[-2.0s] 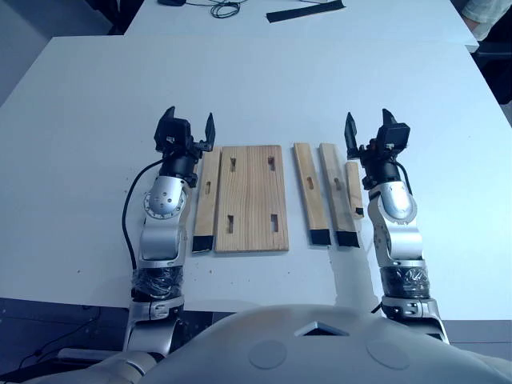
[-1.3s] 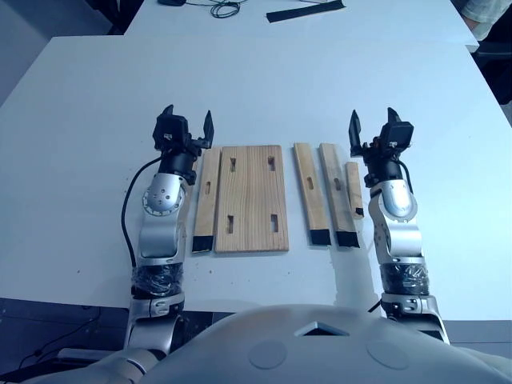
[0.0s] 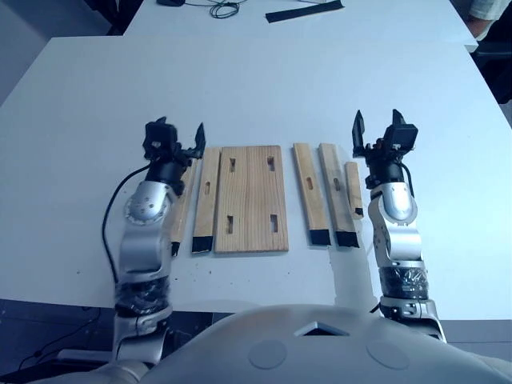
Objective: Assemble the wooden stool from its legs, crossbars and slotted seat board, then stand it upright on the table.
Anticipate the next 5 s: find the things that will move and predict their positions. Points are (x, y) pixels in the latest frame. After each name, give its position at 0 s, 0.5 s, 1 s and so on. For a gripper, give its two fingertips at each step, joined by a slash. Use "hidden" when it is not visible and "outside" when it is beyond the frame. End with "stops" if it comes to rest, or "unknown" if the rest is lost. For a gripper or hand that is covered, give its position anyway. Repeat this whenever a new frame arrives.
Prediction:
short wooden crossbar with taped ends: hidden (158, 197) (158, 197) (158, 197) (158, 197) (158, 197) (159, 197) (159, 195) (160, 194) (173, 178) (234, 105)
left gripper: (165, 117)/(202, 122) (134, 158)/(170, 164) (125, 181)/(159, 188) (129, 188)/(162, 195) (135, 191)/(168, 198) (142, 189)/(173, 197) (143, 192)/(172, 199) (144, 194)/(169, 200) (146, 197)/(167, 201) (159, 186)/(176, 189) (219, 121)/(235, 128)
right gripper: (358, 110)/(394, 109) (382, 127)/(419, 132) (392, 131)/(429, 137) (392, 130)/(430, 136) (392, 128)/(429, 133) (392, 131)/(429, 136) (390, 133)/(427, 137) (387, 131)/(424, 135) (385, 130)/(421, 132) (379, 122)/(414, 122) (362, 88)/(389, 79)

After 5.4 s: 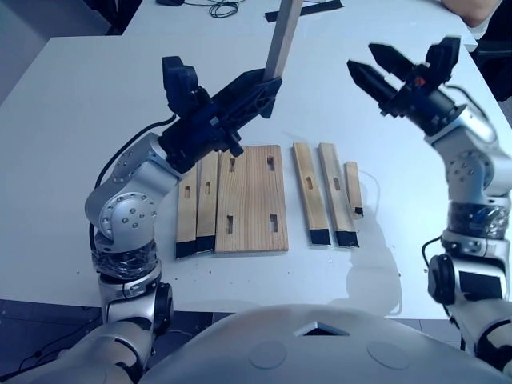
short wooden crossbar with taped ends: (282, 46) (322, 98) (341, 119) (342, 118) (344, 106) (342, 107) (342, 88) (348, 120) (353, 152) (352, 159) (351, 167)
left gripper: (267, 70)/(282, 79) (300, 117)/(311, 132) (316, 137)/(325, 154) (317, 137)/(327, 154) (319, 128)/(330, 144) (317, 129)/(328, 144) (301, 143)/(312, 161) (275, 144)/(287, 161) (259, 143)/(272, 159) (261, 147)/(274, 163) (262, 150)/(275, 167)
right gripper: (348, 62)/(370, 45) (365, 69)/(350, 48) (357, 106)/(328, 79) (340, 126)/(318, 98) (328, 119)/(319, 104) (324, 120)/(318, 109) (325, 95)/(323, 84) (334, 129)/(334, 116) (341, 162)/(341, 147) (341, 170)/(341, 154) (340, 177)/(340, 162)

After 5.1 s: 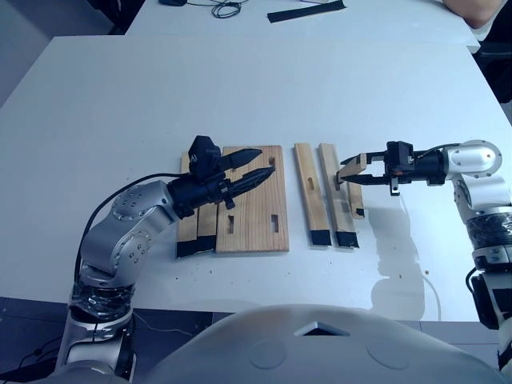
short wooden crossbar with taped ends: (351, 168) (352, 172) (350, 175) (347, 170) (349, 170) (350, 169) (350, 168) (342, 174) stops
right gripper: (340, 178)/(340, 163) (341, 182)/(340, 167) (339, 186)/(339, 170) (337, 180)/(336, 166) (339, 180)/(337, 166) (341, 180)/(339, 166) (339, 179)/(338, 166) (329, 194)/(330, 170) (335, 184)/(336, 163) (334, 170)/(335, 139) (314, 149)/(316, 114)

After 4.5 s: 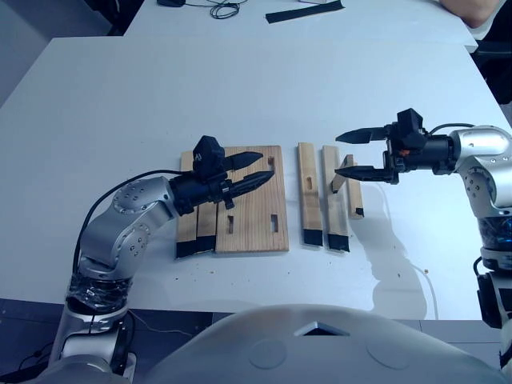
left gripper: (263, 154)/(274, 172) (264, 155)/(275, 173) (264, 157)/(275, 174) (259, 162)/(271, 179) (249, 167)/(262, 183) (249, 169)/(262, 185) (250, 171)/(263, 187) (252, 174)/(265, 189) stops
right gripper: (334, 170)/(335, 139) (314, 149)/(316, 114) (306, 138)/(307, 98) (352, 162)/(342, 122) (392, 197)/(381, 163) (354, 205)/(366, 174) (328, 211)/(355, 183) (322, 214)/(350, 190) (329, 210)/(358, 182) (325, 214)/(350, 186) (324, 210)/(345, 188)

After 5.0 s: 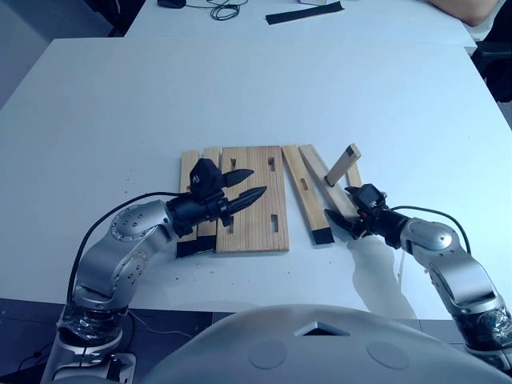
short wooden crossbar with taped ends: (342, 166) (336, 166) (343, 140) (371, 69) (379, 66) (383, 80) (385, 97) (377, 124) (368, 130) (360, 132) (351, 134)
slotted wooden leg: (308, 194) (296, 202) stops
pale slotted wooden leg: (334, 190) (330, 188) (331, 162) (307, 106) (297, 99) (291, 104) (287, 113) (288, 139) (285, 147) (282, 151) (279, 155)
left gripper: (254, 171)/(267, 187) (254, 169)/(267, 185) (252, 166)/(266, 182) (255, 147)/(268, 160) (267, 140)/(280, 156) (282, 137)/(295, 158) (295, 135)/(307, 160) (300, 135)/(309, 164) (299, 139)/(308, 166) (297, 144)/(305, 168) (294, 149)/(302, 170)
right gripper: (324, 210)/(345, 188) (329, 204)/(345, 189) (332, 179)/(350, 167) (325, 145)/(341, 125) (321, 148)/(334, 123) (319, 159)/(328, 131) (317, 173)/(323, 142) (316, 193)/(320, 163) (315, 199)/(317, 168) (314, 201)/(314, 168) (313, 204)/(310, 169)

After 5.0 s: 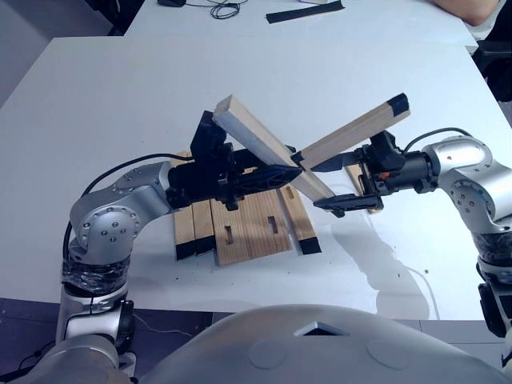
short wooden crossbar with taped ends: (351, 134) (324, 105) (301, 83) (279, 61) (293, 29) (297, 23) (286, 21) (280, 13) (280, 15) (284, 57) (283, 72)
pale slotted wooden leg: (279, 155) (262, 123) (248, 89) (234, 56) (250, 39) (255, 35) (245, 37) (243, 37) (240, 44) (243, 66) (243, 73)
left gripper: (294, 149)/(302, 170) (271, 109)/(285, 124) (249, 64)/(270, 73) (227, 19)/(254, 22) (237, 5)/(263, 6) (240, 0)/(265, 0) (228, 0)/(253, 0) (227, 9)/(252, 8) (231, 28)/(255, 28) (234, 51)/(259, 54) (233, 55)/(258, 59)
right gripper: (313, 204)/(310, 169) (312, 198)/(311, 168) (306, 194)/(310, 167) (300, 190)/(308, 166) (263, 180)/(273, 158) (248, 157)/(261, 139) (258, 135)/(273, 120) (270, 120)/(287, 107) (277, 103)/(296, 90) (281, 99)/(299, 84) (279, 110)/(297, 93)

